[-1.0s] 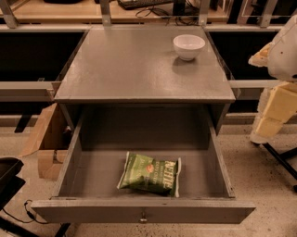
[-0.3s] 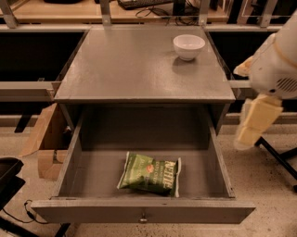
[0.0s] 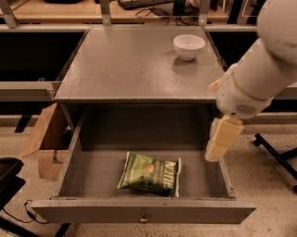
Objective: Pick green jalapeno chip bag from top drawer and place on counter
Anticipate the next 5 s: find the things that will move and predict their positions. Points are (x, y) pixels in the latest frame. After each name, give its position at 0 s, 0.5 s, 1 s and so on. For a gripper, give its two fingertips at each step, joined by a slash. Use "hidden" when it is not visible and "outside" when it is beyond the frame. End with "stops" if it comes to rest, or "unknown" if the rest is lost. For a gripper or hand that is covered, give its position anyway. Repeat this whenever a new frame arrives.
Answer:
green jalapeno chip bag: (150, 175) (150, 175) (150, 175) (150, 175) (150, 175) (148, 175) (146, 174) (152, 154) (157, 120) (148, 84) (139, 49)
robot gripper: (211, 159)/(209, 88) (179, 167)/(179, 108) (166, 177)/(167, 123) (159, 187)/(161, 134) (155, 190)/(157, 138) (142, 188)/(147, 151) (138, 187)/(143, 160) (141, 164)/(145, 140) (144, 131)/(147, 106) (135, 95)/(138, 69) (126, 58)/(129, 33)

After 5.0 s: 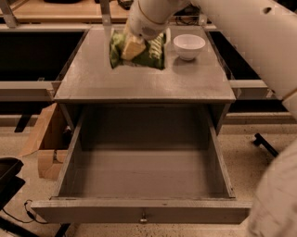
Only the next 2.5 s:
green jalapeno chip bag: (139, 49) (117, 45) (108, 51) (107, 51) (99, 58) (90, 64)
robot gripper: (126, 58)/(129, 33) (105, 53)/(109, 30) (96, 59)/(100, 36) (95, 59)/(100, 35) (95, 66)/(99, 30) (96, 72)/(98, 24)

